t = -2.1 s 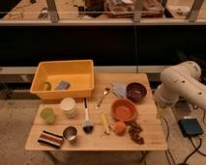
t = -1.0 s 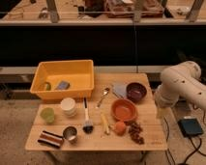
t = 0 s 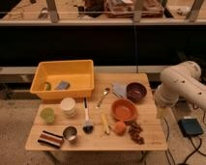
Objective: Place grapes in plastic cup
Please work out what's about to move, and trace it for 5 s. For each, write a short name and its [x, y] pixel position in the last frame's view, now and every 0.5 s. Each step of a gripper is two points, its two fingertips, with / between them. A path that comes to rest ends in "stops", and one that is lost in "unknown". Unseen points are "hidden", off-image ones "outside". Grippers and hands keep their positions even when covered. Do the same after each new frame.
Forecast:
robot's right gripper: [158, 117]/[153, 98] [158, 117]/[153, 98] [156, 119]/[145, 100] [154, 119]/[140, 102] [148, 128]/[133, 112] [148, 131]/[131, 119] [144, 135]/[127, 125] [143, 138]/[125, 130] [146, 138]/[128, 129] [144, 136]/[127, 128] [137, 133]/[127, 128]

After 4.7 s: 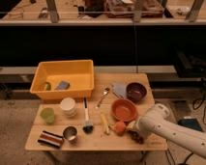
bunch of dark red grapes: [136, 132] [135, 134] [139, 133] [150, 121] [148, 100] [135, 79] [127, 74] [123, 72] [123, 72] [105, 65] [79, 65]
robot's right gripper: [143, 135]/[127, 127] [134, 132]/[129, 130] [134, 130]/[132, 130] [148, 121]/[147, 120] [149, 96]/[148, 95] [130, 78]/[129, 77] [118, 71]/[117, 70] [118, 71]/[117, 70] [118, 71]/[117, 69] [105, 63]/[103, 62] [76, 62]/[74, 61]

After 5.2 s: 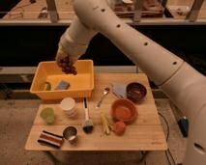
bunch of dark red grapes: [67, 66] [42, 83] [44, 93] [45, 97] [47, 100] [50, 103] [52, 105] [49, 104] [47, 107] [46, 108] [46, 110]
robot's right gripper: [63, 66]/[61, 65] [38, 82]/[36, 81] [41, 96]/[39, 96] [42, 98]/[40, 98] [42, 98]/[41, 98] [45, 102]/[43, 102] [49, 107]/[48, 107] [44, 103]/[43, 103] [42, 106]/[41, 107] [45, 107]/[36, 109] [52, 106]/[29, 110]

